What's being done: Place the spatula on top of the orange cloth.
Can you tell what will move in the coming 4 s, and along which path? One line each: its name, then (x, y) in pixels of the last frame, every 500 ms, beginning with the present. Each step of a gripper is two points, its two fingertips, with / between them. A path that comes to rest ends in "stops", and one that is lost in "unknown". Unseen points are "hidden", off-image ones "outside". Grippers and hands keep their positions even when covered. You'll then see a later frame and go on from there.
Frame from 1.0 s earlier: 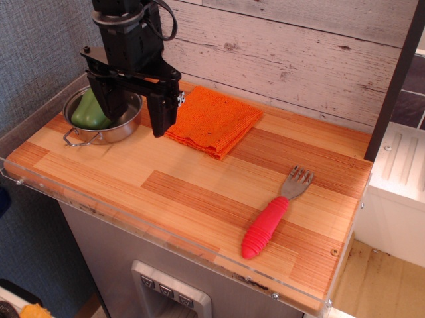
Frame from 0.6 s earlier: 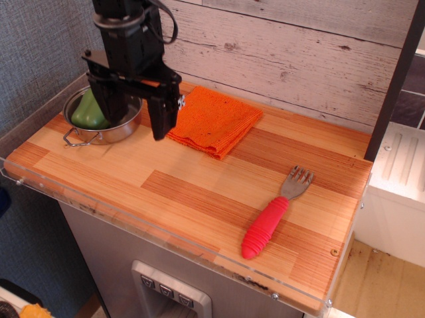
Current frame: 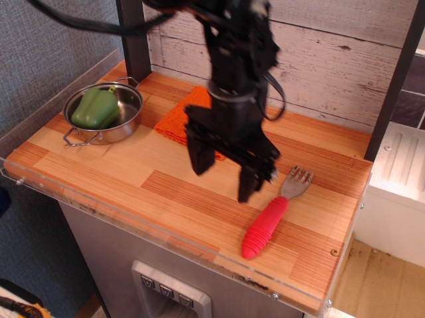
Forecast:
fork with red handle: (275, 213) (277, 213) (258, 207) (248, 188) (193, 96) (199, 109) (205, 121) stops
black robot gripper: (201, 174)/(244, 201) (233, 212)/(269, 243) (240, 220)/(267, 242) (219, 200)/(241, 215) (170, 109)/(191, 119) (173, 112)/(199, 123) (177, 114)/(207, 127) (150, 112)/(185, 126) (124, 110)/(163, 125)

